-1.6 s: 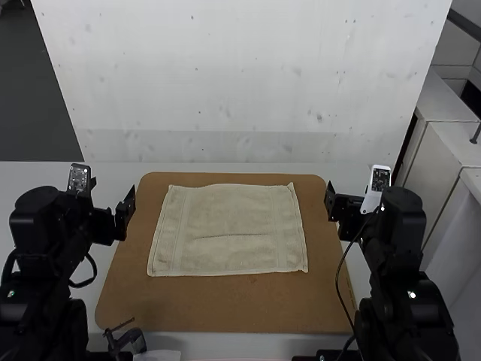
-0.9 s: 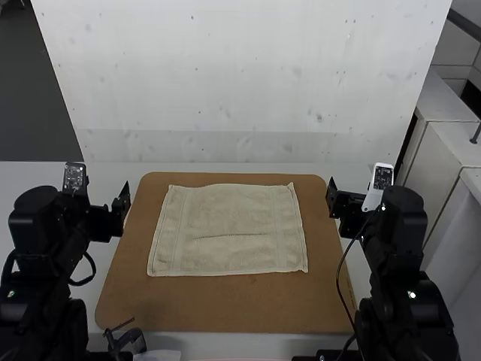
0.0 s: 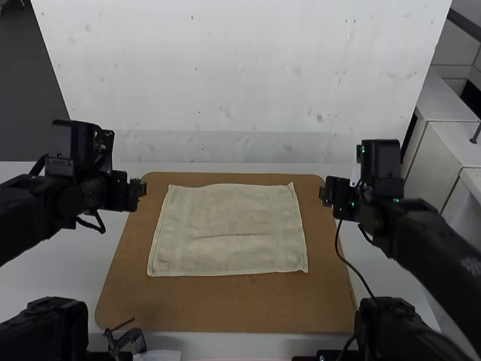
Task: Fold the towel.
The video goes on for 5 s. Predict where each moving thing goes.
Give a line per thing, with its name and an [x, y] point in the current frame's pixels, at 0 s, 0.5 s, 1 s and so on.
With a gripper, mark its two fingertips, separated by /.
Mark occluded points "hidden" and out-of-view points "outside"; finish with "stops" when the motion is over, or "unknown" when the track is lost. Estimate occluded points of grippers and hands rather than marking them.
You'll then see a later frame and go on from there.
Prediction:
beige towel: [229, 230] [229, 230] [229, 230] [229, 230] [229, 230] [229, 230] [229, 229] [230, 224] [232, 201] [233, 213] [232, 221]
left gripper: [145, 183]/[146, 186] [149, 180]/[150, 185] [153, 178]/[153, 183] [156, 186]/[156, 191] [176, 183]/[174, 194] [180, 188]/[177, 197] [176, 189]/[175, 193] [176, 182]/[174, 186] [174, 152]/[174, 156] [169, 182]/[168, 185] [164, 196]/[163, 200]
right gripper: [321, 190]/[320, 196] [302, 183]/[302, 192] [283, 177]/[284, 187] [281, 188]/[282, 193] [281, 190]/[282, 193] [281, 190]/[282, 193] [281, 190]/[282, 194] [281, 186]/[282, 190] [286, 162]/[286, 166] [289, 184]/[290, 188] [292, 203]/[292, 207]

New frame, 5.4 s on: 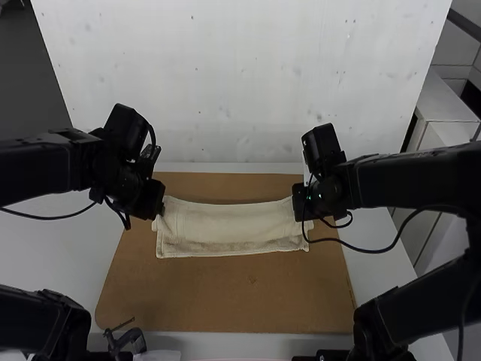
beige towel: [232, 226] [233, 231] [232, 233] [232, 236] [232, 236] [232, 236] [255, 233] [294, 229] [310, 226] [294, 223] [284, 223]
left gripper: [162, 208]/[162, 211] [166, 211]/[165, 215] [168, 217]/[166, 220] [172, 206]/[168, 217] [165, 167]/[162, 177] [165, 169]/[162, 178] [164, 169]/[162, 178] [164, 168]/[162, 177] [163, 164]/[161, 173] [162, 157]/[161, 165] [162, 154]/[161, 162]
right gripper: [296, 212]/[297, 216] [295, 220]/[296, 224] [290, 217]/[291, 221] [285, 209]/[289, 220] [288, 215]/[290, 225] [292, 225]/[294, 231] [317, 225]/[318, 229] [355, 218]/[355, 222] [354, 211]/[355, 215] [295, 205]/[297, 209] [261, 206]/[262, 209]

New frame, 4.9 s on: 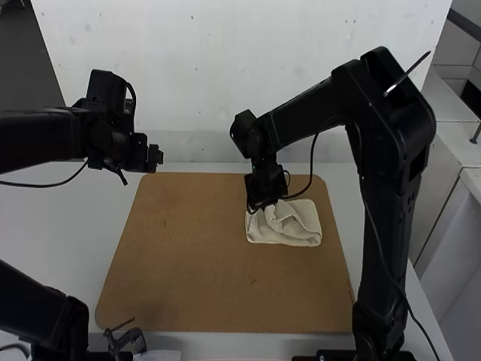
left gripper: [162, 154]/[161, 162] [162, 154]/[161, 162] [162, 154]/[161, 162] [162, 153]/[162, 161] [163, 155]/[162, 163] [163, 156]/[162, 165] [151, 140]/[151, 149] [139, 113]/[139, 121] [116, 97]/[117, 103] [76, 100]/[78, 105] [104, 133]/[105, 135]
right gripper: [262, 207]/[264, 210] [254, 202]/[256, 205] [260, 201]/[268, 202] [247, 223]/[255, 225] [249, 194]/[255, 199] [288, 156]/[290, 163] [318, 147]/[318, 154] [343, 141]/[341, 147] [358, 138]/[356, 142] [357, 139]/[356, 142] [350, 145]/[349, 147]

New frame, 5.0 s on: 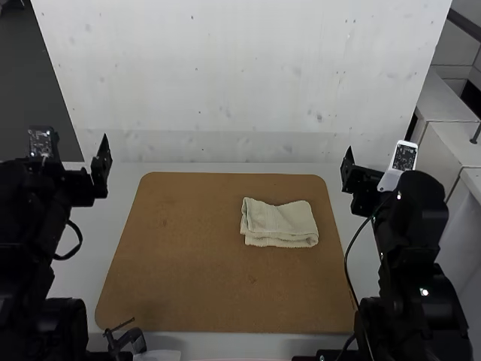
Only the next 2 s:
left gripper: [104, 133]/[105, 135] [131, 180]/[132, 182] [136, 181]/[137, 183] stops
right gripper: [350, 145]/[349, 147] [339, 167]/[338, 169] [335, 171]/[334, 173] stops

